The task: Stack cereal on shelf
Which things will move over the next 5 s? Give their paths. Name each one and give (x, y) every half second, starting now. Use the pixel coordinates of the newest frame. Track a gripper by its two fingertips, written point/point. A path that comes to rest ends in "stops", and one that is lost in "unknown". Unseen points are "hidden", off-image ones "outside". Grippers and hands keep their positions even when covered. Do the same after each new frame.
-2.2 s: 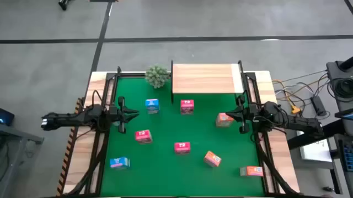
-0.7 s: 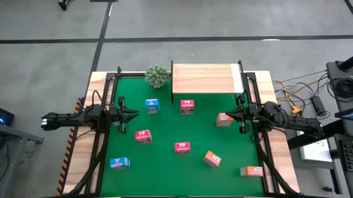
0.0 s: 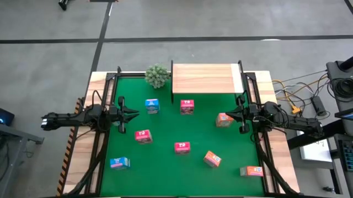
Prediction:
robot's left gripper: (139, 112)/(139, 114) (138, 111)/(138, 112) (130, 105)/(130, 107) (128, 101)/(128, 102) (122, 96)/(122, 97) (117, 95)/(116, 96) (109, 92)/(108, 93) (122, 91)/(122, 92) (142, 96)/(142, 98) stops
robot's right gripper: (223, 115)/(223, 115) (223, 115)/(223, 114) (223, 114)/(223, 114) (224, 109)/(224, 109) (223, 104)/(223, 103) (216, 102)/(216, 102) (224, 107)/(224, 107) (229, 114)/(229, 114) (226, 115)/(226, 115) (223, 120)/(224, 113) (225, 122)/(225, 112)

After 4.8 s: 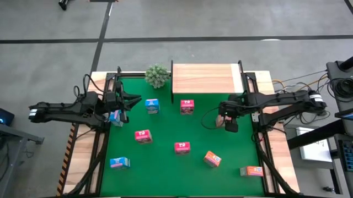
orange cereal box: (224, 119) (224, 119) (221, 119) (211, 108) (201, 88) (197, 80) (195, 76) (194, 72) stops
robot's right gripper: (225, 121)/(226, 111) (225, 121)/(225, 114) (223, 120)/(223, 114) (216, 111)/(218, 105) (204, 89)/(206, 82) (195, 72)/(197, 66) (192, 73)/(194, 66) (190, 70)/(193, 61) (189, 76)/(192, 69) (195, 87)/(195, 87) (197, 83)/(197, 83)

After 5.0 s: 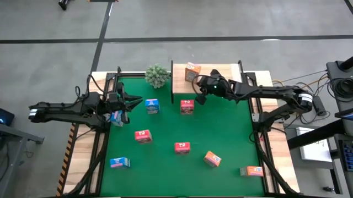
orange cereal box: (192, 72) (191, 70) (190, 67) (191, 65) (191, 64) (191, 64) (191, 64) (191, 63) (192, 63) (190, 63) (188, 63)
robot's right gripper: (197, 83)/(197, 83) (193, 79)/(193, 79) (188, 76)/(188, 76) (190, 74)/(190, 74) (188, 73)/(188, 73) (188, 72)/(188, 72) (192, 70)/(192, 70) (192, 70)/(192, 69) (199, 71)/(199, 71) (197, 64)/(198, 64) (194, 65)/(194, 64)

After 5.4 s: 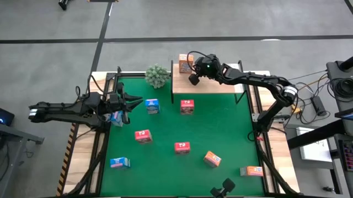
robot's right gripper: (193, 65)/(194, 65) (191, 65)/(191, 65) (190, 66)/(190, 66) (188, 75)/(188, 75) (186, 71)/(186, 71) (182, 71)/(183, 71) (177, 74)/(177, 73) (176, 64)/(176, 63) (178, 60)/(178, 60) (179, 60)/(179, 60) (186, 90)/(186, 90)

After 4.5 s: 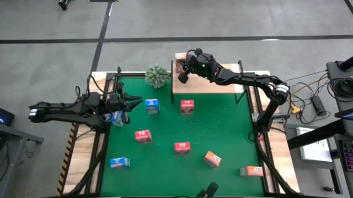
pink cereal box: (183, 148) (183, 148) (183, 148) (183, 148) (183, 148) (183, 148) (183, 146) (184, 139) (190, 110) (201, 81) (206, 68)
robot's right gripper: (179, 60)/(179, 60) (186, 90)/(186, 90) (191, 127)/(191, 127) (187, 138)/(187, 136) (186, 151)/(185, 140) (186, 150)/(185, 140) (185, 147)/(185, 142) (187, 138)/(187, 133) (196, 112)/(196, 106) (205, 77)/(205, 72) (212, 63)/(212, 58)

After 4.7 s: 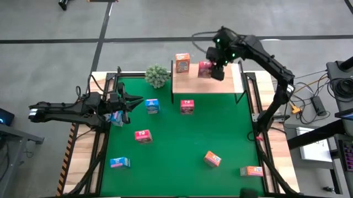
pink cereal box: (206, 70) (206, 67) (207, 63) (208, 64) stops
robot's right gripper: (209, 69)/(209, 64) (211, 62)/(212, 58) (210, 61)/(211, 56) (209, 61)/(211, 55) (208, 62)/(210, 57) (202, 80)/(202, 79) (212, 75)/(212, 75) (214, 67)/(214, 67) (209, 71)/(209, 71) (205, 70)/(205, 70) (209, 71)/(209, 71)

